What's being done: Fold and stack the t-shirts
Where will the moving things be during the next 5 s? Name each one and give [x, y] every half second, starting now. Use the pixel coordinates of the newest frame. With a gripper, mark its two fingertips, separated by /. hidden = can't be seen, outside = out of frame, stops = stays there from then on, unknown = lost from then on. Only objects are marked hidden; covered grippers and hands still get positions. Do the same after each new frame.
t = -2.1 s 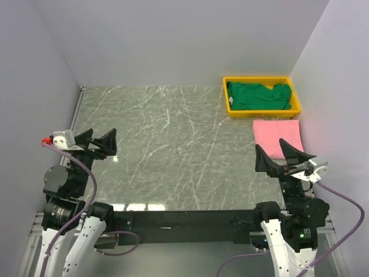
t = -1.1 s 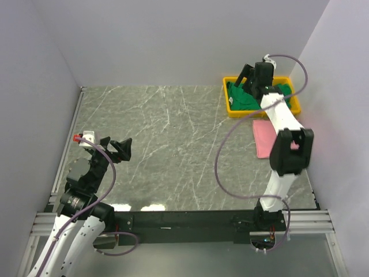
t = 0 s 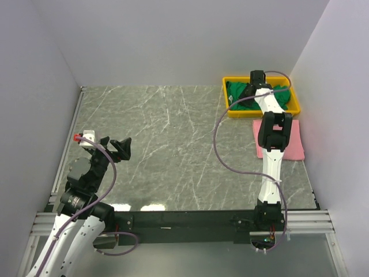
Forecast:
green t-shirt: [258, 96] [215, 112] [171, 128] [150, 136] [150, 136] [150, 136] [150, 136] [146, 134] [138, 132] [138, 133] [140, 127]
robot's left gripper: [109, 138]/[129, 138] [107, 138]/[127, 138] [106, 138]/[126, 138] [111, 139]/[130, 138] [146, 149]/[161, 144] [172, 141]/[187, 131] [170, 136]/[181, 127] [164, 121]/[164, 121] [119, 103]/[119, 103] [121, 111]/[121, 111] [112, 109]/[112, 109]
robot's right gripper: [238, 103]/[238, 103] [234, 55]/[234, 55] [175, 64]/[180, 63] [194, 134]/[207, 133] [198, 148]/[211, 147] [212, 150]/[226, 152] [209, 150]/[222, 152] [199, 154]/[211, 154] [175, 147]/[186, 144] [156, 152]/[167, 150] [149, 144]/[157, 144]

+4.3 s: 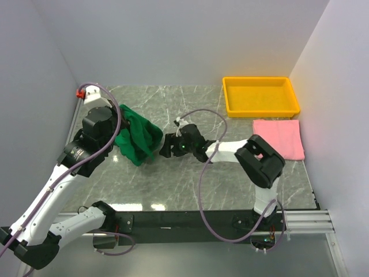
green t-shirt: [137, 134] [139, 129] [142, 123] [144, 117] [153, 140] [155, 145] stops
robot's left gripper: [121, 110]/[121, 110] [116, 108]/[116, 108] [98, 114]/[99, 114] [77, 99]/[77, 99] [70, 105]/[70, 105] [110, 113]/[116, 112] [83, 127]/[98, 116] [87, 160]/[97, 149] [93, 164]/[101, 157] [94, 162]/[100, 156] [97, 158]/[97, 158]
robot's right gripper: [160, 153]/[171, 150] [148, 145]/[159, 144] [164, 144]/[164, 144] [210, 113]/[210, 113] [218, 125]/[218, 125] [209, 126]/[213, 124] [203, 138]/[216, 132] [198, 166]/[212, 160] stops

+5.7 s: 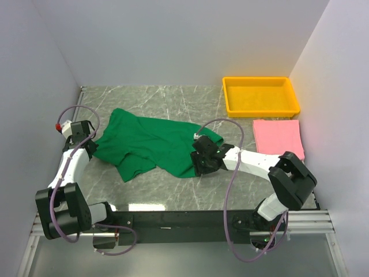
green t-shirt: [154, 144] [154, 144] [154, 144] [149, 127] [142, 109] [141, 134] [158, 158] [174, 156] stops
robot's left gripper: [88, 151]/[88, 151] [87, 149]/[87, 149] [87, 148]/[87, 148] [80, 119]/[80, 119] [25, 64]/[25, 64] outside [90, 75]/[90, 75] [122, 102]/[122, 102] [123, 103]/[123, 103] [119, 113]/[119, 113] [117, 121]/[117, 121]
robot's right gripper: [196, 174]/[205, 171] [193, 174]/[203, 173] [199, 175]/[199, 175] [217, 138]/[217, 138] [249, 78]/[249, 78] [271, 101]/[271, 101] [234, 117]/[234, 117] [229, 116]/[229, 116] [230, 110]/[230, 110] [231, 116]/[231, 116] [233, 124]/[233, 124]

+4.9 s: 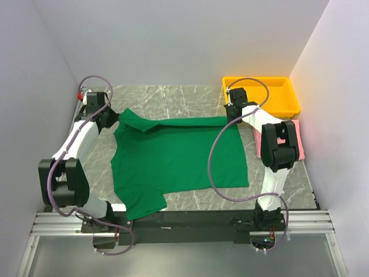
green t-shirt: [175, 157] [176, 158] [176, 160] [176, 161] [176, 161] [176, 161] [176, 161] [176, 161] [174, 161] [170, 160] [161, 159]
robot's left gripper: [117, 118]/[117, 118] [118, 131]/[118, 131] [121, 143]/[121, 143] [125, 142]/[125, 142] [121, 156]/[125, 148] [111, 143]/[119, 133] [121, 137]/[122, 136] [108, 140]/[110, 138] [120, 128]/[125, 125] [114, 138]/[116, 137] [103, 139]/[107, 137]
robot's right gripper: [233, 122]/[233, 122] [235, 122]/[235, 122] [235, 131]/[235, 131] [235, 134]/[235, 134] [233, 135]/[240, 135] [234, 129]/[242, 131] [233, 131]/[238, 133] [236, 132]/[240, 134] [218, 128]/[223, 130] [208, 134]/[214, 135] [209, 116]/[213, 117]

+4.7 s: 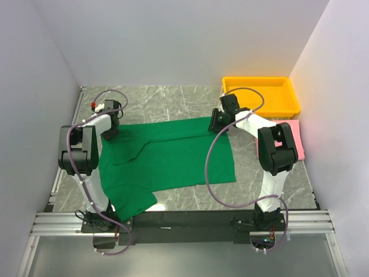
robot's left gripper: [106, 138]/[109, 137] [101, 139]/[106, 137] [101, 139]/[106, 137] [96, 140]/[106, 135] [100, 130]/[114, 123] [127, 149]/[138, 147] [129, 151]/[139, 151] [126, 144]/[135, 145] [114, 128]/[126, 128] [121, 140]/[130, 136] [125, 143]/[129, 140]
robot's right gripper: [208, 130]/[214, 131] [211, 115]/[214, 116] [216, 115]/[218, 116] [215, 114]/[220, 116] [207, 124]/[217, 126] [209, 154]/[218, 154] [208, 157]/[217, 157] stops

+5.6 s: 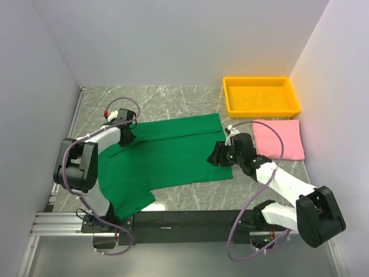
robot's left gripper: [128, 142]/[129, 142] [133, 144]/[133, 143] [145, 154]/[148, 152] [121, 159]/[126, 152] [110, 165]/[114, 160] [112, 164]/[116, 159] [114, 161]/[115, 160] [114, 161]/[114, 161] stops
robot's right gripper: [207, 159]/[215, 159] [207, 160]/[215, 160] [207, 160]/[215, 160] [207, 160]/[215, 160] [207, 160]/[215, 160] [206, 161]/[214, 160] [206, 161]/[214, 161] [206, 161]/[214, 161] [206, 161]/[214, 161] [203, 161]/[210, 160] [164, 147]/[168, 147]

